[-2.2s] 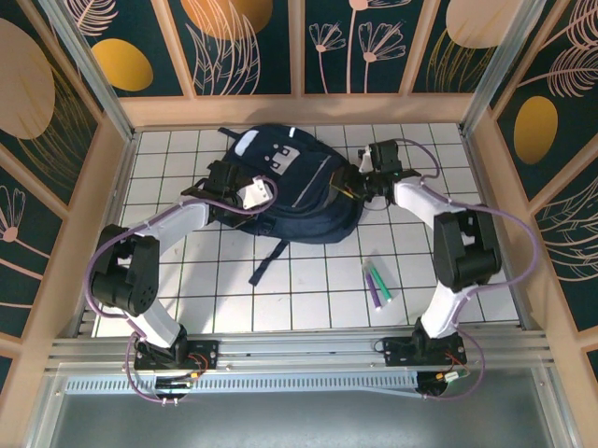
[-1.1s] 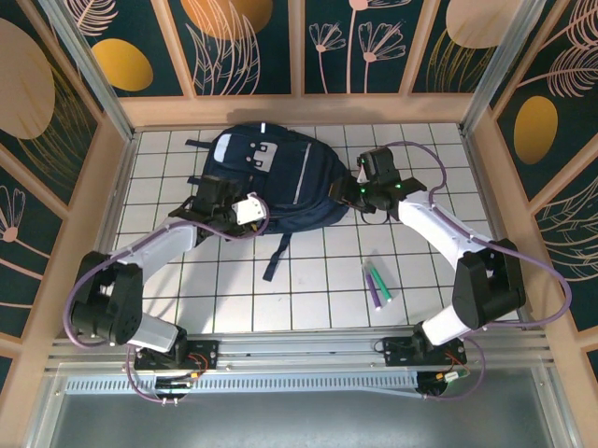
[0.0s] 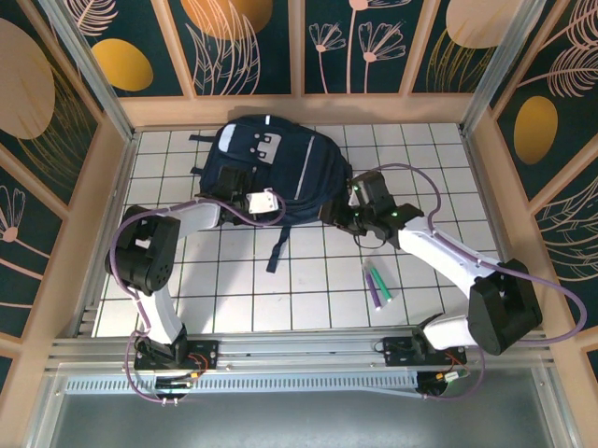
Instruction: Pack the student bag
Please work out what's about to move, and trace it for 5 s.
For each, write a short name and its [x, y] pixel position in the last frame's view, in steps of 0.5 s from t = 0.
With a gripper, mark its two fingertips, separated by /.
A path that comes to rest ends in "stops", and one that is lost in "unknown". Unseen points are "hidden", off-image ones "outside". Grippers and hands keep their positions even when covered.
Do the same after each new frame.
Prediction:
navy blue backpack: [275, 173] [279, 179] [286, 191] [291, 195] [290, 196] [286, 194] [284, 195] [279, 197] stops
robot's left gripper: [254, 205]/[254, 205] [258, 192]/[259, 192] [275, 207]/[275, 207] [279, 212]/[279, 212] [280, 211]/[280, 211] [271, 213]/[271, 213] [265, 205]/[270, 226] [294, 213]/[296, 227] [293, 221]/[293, 222] [278, 216]/[278, 221] [275, 203]/[277, 236]
robot's right gripper: [322, 216]/[335, 221] [293, 230]/[306, 232] [279, 218]/[293, 216] [288, 217]/[294, 216] [298, 217]/[298, 217] [335, 214]/[336, 214] [331, 223]/[331, 223] [308, 228]/[308, 228] [331, 218]/[331, 218] [344, 213]/[344, 213] [329, 216]/[329, 216]

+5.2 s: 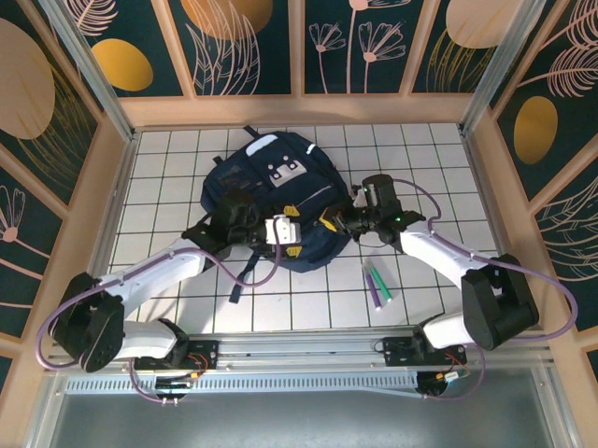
robot's left gripper: [297, 216]/[299, 245] [302, 227]/[302, 227] [286, 228]/[286, 229] [283, 227]/[283, 228] [283, 229]/[283, 230] stops
robot's right gripper: [321, 219]/[322, 219] [335, 218]/[335, 218] [366, 206]/[366, 206] [321, 216]/[327, 217] [312, 232]/[321, 232] [307, 235]/[315, 234] [307, 243]/[312, 243] [305, 249]/[308, 248] [313, 246]/[313, 246] [333, 234]/[333, 234] [309, 243]/[319, 241]

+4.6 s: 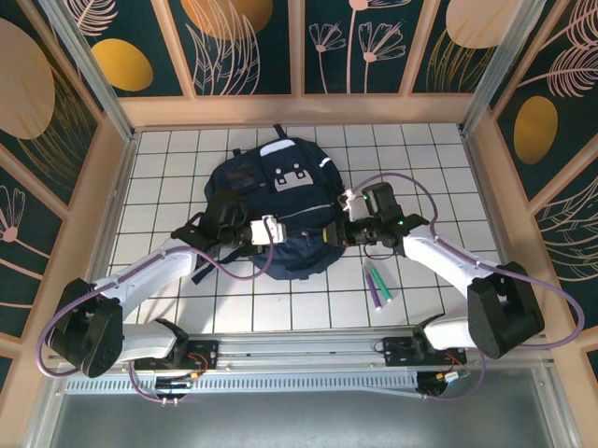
robot's left gripper: [279, 233]/[279, 234] [281, 232]/[281, 233] [282, 233]/[282, 234] [281, 235]/[281, 235] [281, 234]/[281, 235] [282, 235]/[282, 236] [281, 236]/[281, 236] [274, 233]/[274, 234] [271, 198]/[276, 232] [290, 224]/[292, 238] [289, 229]/[289, 230]
robot's right gripper: [324, 236]/[329, 236] [307, 245]/[317, 242] [303, 245]/[312, 242] [303, 245]/[308, 243] [307, 243]/[307, 243] [311, 243]/[311, 243] [325, 239]/[325, 239] [344, 229]/[345, 229] [321, 239]/[321, 239] [310, 245]/[310, 245] [330, 229]/[331, 229]

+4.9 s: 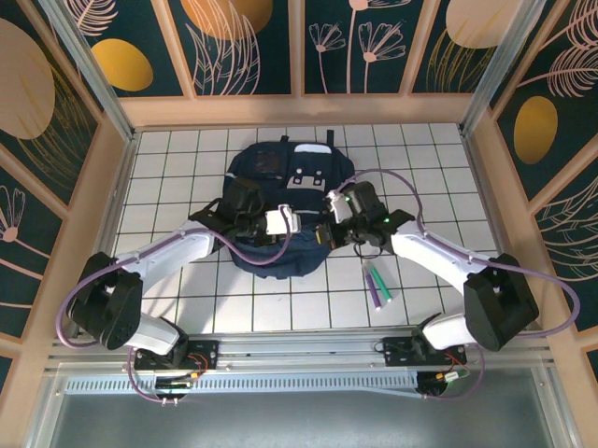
navy blue backpack: [287, 207] [290, 212] [290, 212] [290, 210] [296, 208] [301, 207] [305, 206] [310, 205] [307, 212] [305, 215] [304, 216]
robot's left gripper: [291, 227]/[291, 228] [273, 232]/[273, 235] [288, 222]/[289, 259] [280, 237]/[280, 237] [278, 235]/[278, 235] [273, 214]/[279, 242] [276, 218]/[272, 238] [281, 227]/[281, 227] [282, 221]/[282, 221] [284, 230]/[284, 230] [284, 230]/[284, 231]
robot's right gripper: [320, 236]/[321, 236] [337, 228]/[337, 228] [322, 241]/[322, 241] [324, 238]/[324, 238] [340, 230]/[341, 230] [360, 211]/[375, 207] [355, 219]/[368, 209] [341, 241]/[349, 226] [339, 243]/[342, 230] [334, 240]/[337, 230] [332, 238]/[332, 238]

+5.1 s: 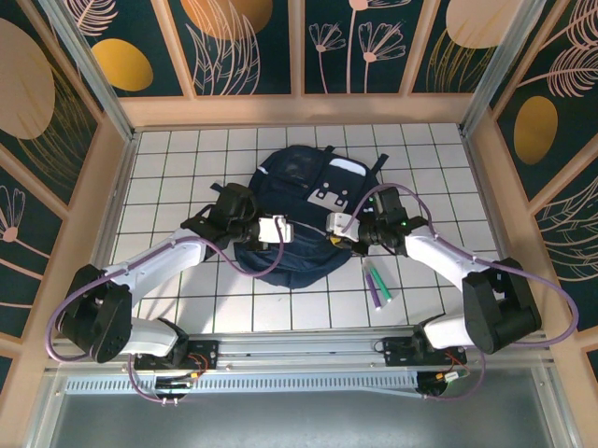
navy blue backpack: [304, 216] [304, 216] [303, 216] [303, 217] [304, 217] [313, 222] [319, 226] [321, 228] [321, 227] [321, 226] [318, 223]
green marker: [379, 282] [379, 282] [379, 282] [379, 282] [380, 282] [381, 282] [387, 280] [400, 274] [406, 272] [412, 271] [414, 270]
robot's left gripper: [284, 230]/[284, 231] [284, 231]/[284, 231] [286, 231]/[286, 232] [285, 232]/[285, 232] [284, 232]/[284, 232] [283, 233]/[284, 233] [291, 236]/[292, 243] [286, 232]/[299, 241] [299, 264]/[313, 266] [300, 256]/[313, 256] [296, 250]/[309, 249]
robot's right gripper: [332, 239]/[332, 239] [337, 238]/[337, 232] [336, 244]/[338, 233] [331, 246]/[331, 245] [328, 249]/[328, 249] [309, 264]/[309, 264] [311, 269]/[310, 257] [333, 254]/[331, 238] [332, 270]/[328, 255] [324, 258]/[324, 257] [314, 243]/[314, 243]

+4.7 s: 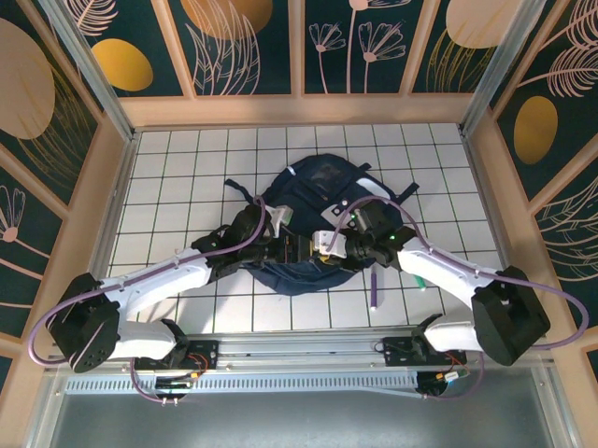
navy blue backpack: [320, 226] [316, 221] [311, 216] [311, 214] [303, 213] [306, 215] [309, 217] [308, 220] [304, 224] [307, 225] [309, 226]
robot's left gripper: [299, 250]/[312, 250] [292, 249]/[306, 249] [289, 245]/[295, 244] [279, 241]/[286, 240] [276, 250]/[291, 245] [260, 243]/[278, 237] [250, 234]/[262, 232] [256, 228]/[274, 233] [260, 247]/[263, 261] [260, 240]/[263, 253] [266, 239]/[269, 250]
robot's right gripper: [321, 256]/[321, 255] [309, 238]/[309, 238] [305, 236]/[305, 235] [306, 234]/[306, 234] [293, 226]/[293, 226] [288, 232]/[288, 231] [288, 235]/[288, 235] [288, 242]/[288, 242] [293, 251]/[293, 250] [298, 250]/[298, 250] [300, 253]/[300, 253]

